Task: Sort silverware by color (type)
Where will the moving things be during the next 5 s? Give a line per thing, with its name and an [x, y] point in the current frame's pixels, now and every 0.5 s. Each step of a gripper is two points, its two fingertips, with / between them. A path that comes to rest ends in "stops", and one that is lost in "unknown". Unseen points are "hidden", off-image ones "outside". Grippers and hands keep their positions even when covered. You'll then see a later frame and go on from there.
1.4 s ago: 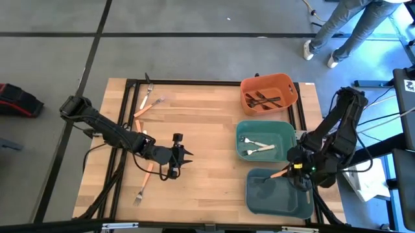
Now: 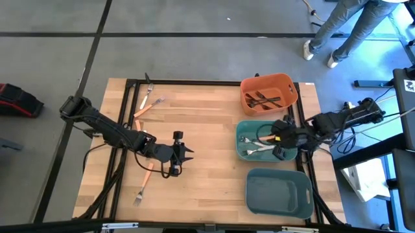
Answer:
orange-handled fork: [265, 138] [263, 136] [262, 134] [260, 134] [259, 135] [255, 134] [255, 134] [266, 138] [275, 141] [278, 141] [281, 140]
robot's right gripper: [268, 140]/[269, 138] [263, 133]/[264, 131] [263, 133]/[264, 131] [263, 134]/[264, 132] [264, 133]/[265, 131] [262, 135]/[263, 132] [261, 135]/[262, 132] [267, 140]/[268, 137] [285, 142]/[286, 140] [289, 137]/[290, 135] [289, 137]/[290, 134]

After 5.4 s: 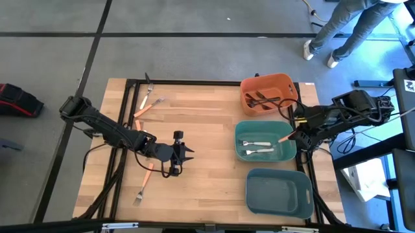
orange-handled fork: [281, 141] [274, 147] [272, 168] [271, 173] [274, 189] [276, 199] stops
robot's left gripper: [194, 152]/[194, 157] [194, 153]/[194, 158] [194, 154]/[194, 159] [195, 154]/[194, 159] [193, 151]/[193, 156] [168, 151]/[169, 156] [146, 171]/[149, 175] [145, 182]/[147, 186] stops
robot's right gripper: [290, 138]/[291, 136] [285, 143]/[286, 141] [281, 165]/[282, 162] [275, 174]/[276, 170] [261, 167]/[264, 157] [239, 160]/[242, 149] [233, 153]/[236, 143] [231, 161]/[234, 150] [231, 162]/[233, 152] stops

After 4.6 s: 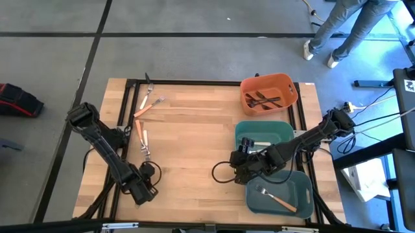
orange-handled fork: hidden hidden hidden [181, 184] [195, 183] [200, 183] [208, 181] [222, 177] [235, 172] [248, 144] [252, 130]
robot's left gripper: [144, 185]/[147, 188] [143, 184]/[146, 187] [154, 183]/[154, 184] [181, 185]/[181, 187] [198, 183]/[198, 185] [201, 182]/[201, 184] [201, 181]/[201, 184] [200, 183]/[200, 188] stops
robot's right gripper: [230, 165]/[233, 154] [230, 164]/[233, 154] [231, 167]/[233, 157] [218, 181]/[218, 169] [207, 189]/[205, 176] [201, 187]/[200, 174] [199, 185]/[198, 182] [206, 182]/[206, 180] [231, 176]/[231, 173] [248, 145]/[248, 143] [256, 132]/[257, 130]

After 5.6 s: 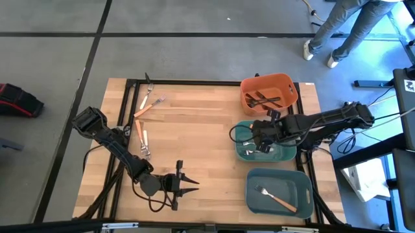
orange-handled fork: [254, 128] [254, 128] [254, 129] [254, 130] [256, 146] [260, 167] [261, 180] [255, 182] hidden [270, 188] [270, 188]
robot's left gripper: [199, 184]/[199, 188] [199, 184]/[199, 188] [199, 184]/[199, 188] [199, 184]/[199, 188] [199, 184]/[199, 188] [199, 185]/[199, 189] [199, 185]/[199, 189] [200, 181]/[200, 186] [185, 155]/[186, 162] [157, 138]/[162, 141] [145, 139]/[150, 141]
robot's right gripper: [259, 131]/[260, 129] [258, 131]/[258, 129] [259, 132]/[259, 130] [258, 134]/[258, 132] [255, 142]/[256, 140] [268, 175]/[268, 173] [265, 181]/[265, 179] [259, 184]/[260, 178] [242, 176]/[243, 166] [225, 172]/[227, 163] [222, 175]/[223, 165]

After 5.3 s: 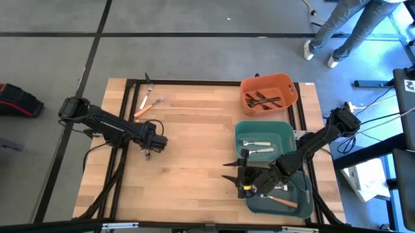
white-handled fork: [147, 145] [149, 146] [164, 146] [187, 159] [200, 183] [202, 186] [202, 186] [202, 186] [203, 185] [208, 180] [222, 166]
robot's left gripper: [144, 141]/[150, 143] [150, 143]/[152, 144] [166, 144]/[167, 146] [188, 157]/[188, 158] [195, 173]/[195, 173] [194, 172]/[194, 172] [190, 180]/[190, 180] stops
robot's right gripper: [222, 175]/[223, 166] [222, 175]/[223, 166] [222, 177]/[223, 168] [220, 178]/[221, 166] [202, 177]/[203, 164] [207, 190]/[206, 177] [203, 192]/[204, 180] [204, 188]/[204, 183] [204, 187]/[204, 185] [209, 184]/[209, 183] [224, 168]/[224, 166]

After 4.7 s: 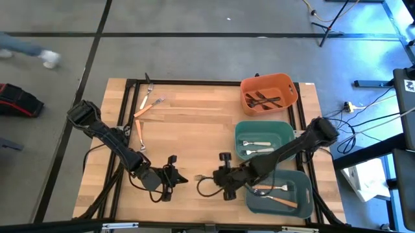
white-handled fork: [209, 178] [232, 158] [251, 146] [256, 143] [255, 143] [255, 143] hidden hidden hidden [257, 145] [257, 145]
robot's left gripper: [188, 181]/[188, 181] [188, 181]/[188, 181] [188, 181]/[188, 181] [188, 181]/[188, 181] [188, 181]/[188, 181] [194, 170]/[194, 172] [189, 141]/[191, 147] [164, 107]/[168, 112] [149, 105]/[154, 108] [145, 107]/[150, 110] [148, 109]/[149, 110]
robot's right gripper: [213, 178]/[213, 176] [233, 159]/[234, 157] [257, 146]/[258, 144] [259, 146]/[260, 144] [258, 148]/[260, 144] [250, 150]/[252, 140] [230, 149]/[233, 137] [222, 129]/[227, 118] stops

